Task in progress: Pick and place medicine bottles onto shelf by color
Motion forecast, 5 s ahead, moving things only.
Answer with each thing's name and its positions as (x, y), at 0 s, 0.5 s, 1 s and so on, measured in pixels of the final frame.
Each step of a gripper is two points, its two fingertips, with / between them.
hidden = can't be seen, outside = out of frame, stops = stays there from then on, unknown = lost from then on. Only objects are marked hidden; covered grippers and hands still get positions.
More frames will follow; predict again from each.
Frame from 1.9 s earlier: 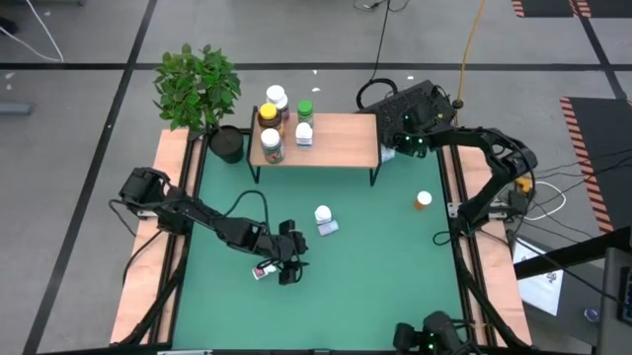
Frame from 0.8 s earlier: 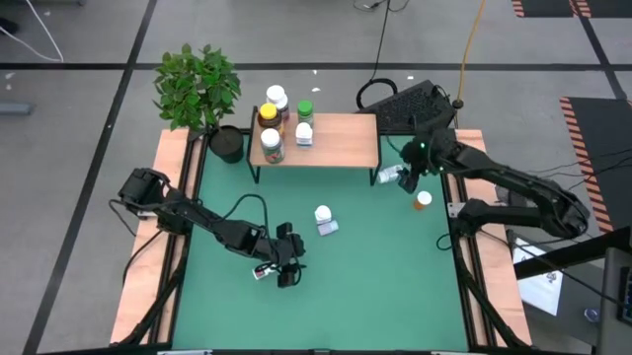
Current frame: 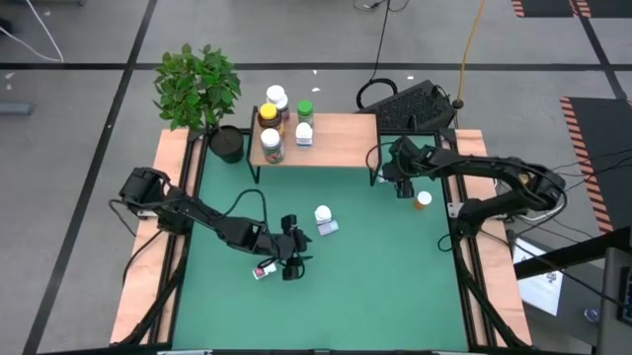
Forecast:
white bottle with blue label: (390, 175) (394, 176) (398, 180) (373, 217) (346, 234) (331, 238) (331, 236) (331, 236) (332, 237) (331, 236) (327, 225)
robot's left gripper: (311, 241)/(312, 256) (308, 237)/(311, 251) (309, 238)/(312, 254) (323, 236)/(325, 253) (332, 224)/(335, 241) (333, 230)/(335, 247) (329, 227)/(331, 244) (327, 227)/(329, 242) (332, 224)/(334, 241) (332, 230)/(333, 242) (324, 219)/(324, 232)
robot's right gripper: (390, 179)/(389, 163) (399, 182)/(399, 172) (402, 186)/(404, 177) (369, 228)/(368, 218) (332, 243)/(331, 231) (326, 244)/(325, 232) (326, 244)/(325, 233) (326, 244)/(325, 232) (326, 244)/(325, 232) (326, 244)/(325, 233) (325, 238)/(326, 223)

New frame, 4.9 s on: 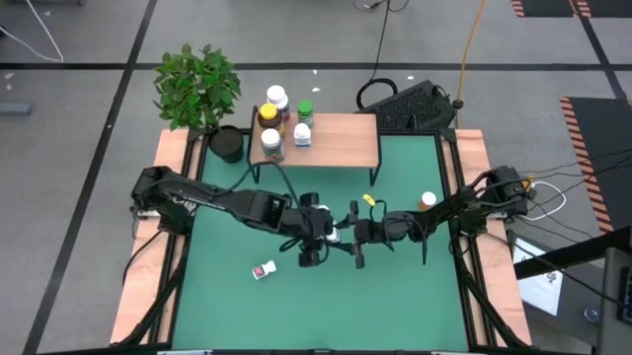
white bottle with blue label: (330, 235) (316, 185) (305, 151) stops
robot's left gripper: (327, 225)/(328, 239) (318, 176)/(317, 189) (304, 142)/(304, 154) (302, 140)/(302, 152) (305, 142)/(305, 155) (305, 141)/(305, 155) (304, 137)/(304, 155) (304, 132)/(304, 151) (288, 171)/(290, 191) (270, 253)/(271, 265) (306, 217)/(312, 237)
robot's right gripper: (326, 244)/(325, 230) (327, 230)/(330, 213) (327, 235)/(330, 218) (328, 235)/(330, 219) (328, 239)/(329, 222) (328, 239)/(329, 222) (328, 239)/(330, 222) (328, 239)/(330, 222) (330, 250)/(329, 233) (331, 270)/(330, 252) (325, 241)/(328, 225)

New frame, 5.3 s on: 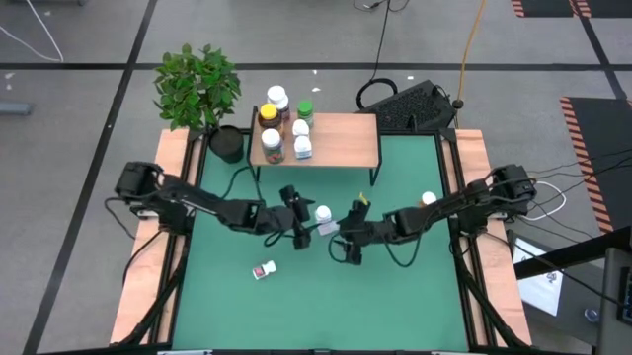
white square bottle: (323, 215) (323, 214) (324, 215) (327, 220) (329, 224) (329, 225) (329, 219) (333, 182) (336, 130) (332, 121) (330, 116)
robot's left gripper: (315, 203)/(321, 223) (318, 204)/(323, 222) (322, 207)/(326, 223) (326, 213)/(327, 223) (329, 218)/(330, 229) (330, 220)/(331, 231) (323, 212)/(326, 232) (316, 215)/(320, 236) (312, 216)/(316, 237) (314, 209)/(319, 228) (313, 209)/(318, 229)
robot's right gripper: (333, 240)/(336, 224) (338, 238)/(341, 221) (330, 229)/(331, 213) (325, 224)/(325, 207) (326, 231)/(325, 215) (325, 230)/(325, 220) (327, 229)/(326, 218) (329, 189)/(330, 176) (334, 115)/(338, 103) (329, 107)/(331, 97) (327, 117)/(328, 107)

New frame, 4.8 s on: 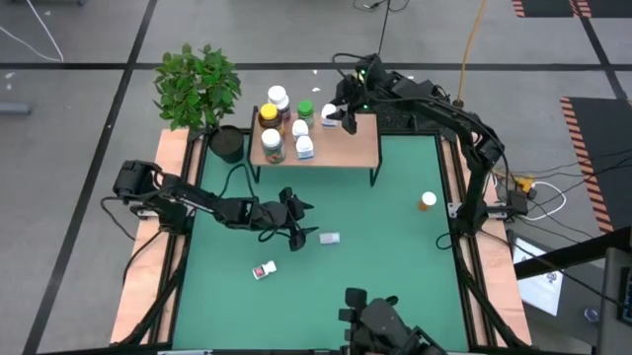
orange pill bottle with white cap: (427, 202) (427, 202) (427, 202) (427, 202) (427, 202) (427, 202) hidden hidden (411, 224) (361, 261) (344, 259)
robot's left gripper: (313, 208)/(318, 227) (310, 211)/(315, 230) (310, 216)/(315, 236) (313, 222)/(317, 242) (322, 223)/(324, 244) (319, 226)/(321, 247) (320, 227)/(322, 248) (320, 227)/(322, 248) (320, 227)/(322, 248) (320, 225)/(322, 246) (312, 226)/(316, 246)
robot's right gripper: (327, 116)/(328, 106) (326, 118)/(328, 105) (340, 118)/(343, 102) (380, 168)/(387, 155) (413, 193)/(421, 182) (424, 206)/(433, 195) (422, 204)/(432, 195) (423, 203)/(433, 193) (406, 215)/(413, 207) (380, 239)/(384, 231) (363, 266)/(367, 258)

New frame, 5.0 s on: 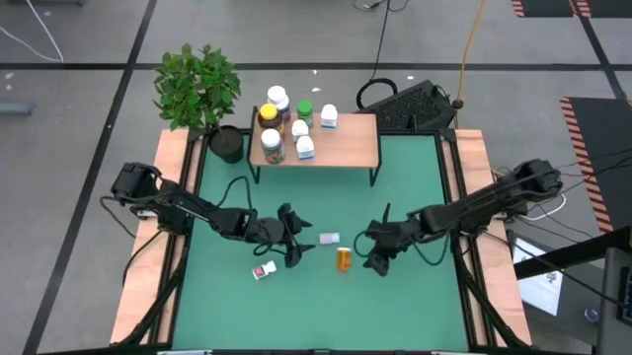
orange pill bottle with white cap: (344, 259) (332, 259) (324, 261) (322, 259) (321, 256) (321, 253) (329, 249) (342, 244) stops
robot's left gripper: (312, 226)/(316, 246) (311, 245)/(313, 265) (306, 241)/(312, 259) (304, 241)/(311, 258) (305, 241)/(311, 258) (305, 240)/(311, 258) (303, 241)/(309, 260) (329, 231)/(333, 255) (345, 234)/(347, 259) (348, 234)/(347, 259) (345, 227)/(346, 249)
robot's right gripper: (363, 266)/(367, 258) (341, 269)/(353, 265) (329, 263)/(345, 256) (324, 267)/(340, 258) (325, 268)/(338, 255) (331, 263)/(335, 252) (331, 251)/(334, 239) (346, 251)/(346, 237) stops

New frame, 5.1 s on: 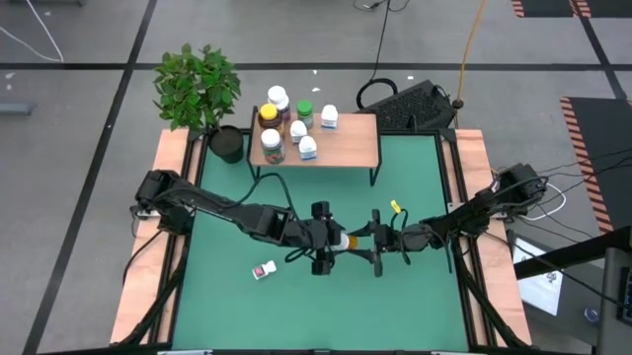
orange pill bottle with white cap: (346, 242) (346, 243) (346, 242) (343, 234) (339, 189) (337, 139) hidden hidden hidden (333, 135) (333, 135)
robot's left gripper: (345, 228)/(346, 248) (345, 234)/(345, 252) (345, 231)/(346, 253) (343, 228)/(343, 244) (336, 188)/(340, 203) (322, 121)/(331, 131) (326, 132)/(334, 143) stops
robot's right gripper: (346, 250)/(346, 237) (346, 250)/(346, 237) (345, 249)/(345, 236) (345, 252)/(345, 236) (344, 245)/(348, 224) stops

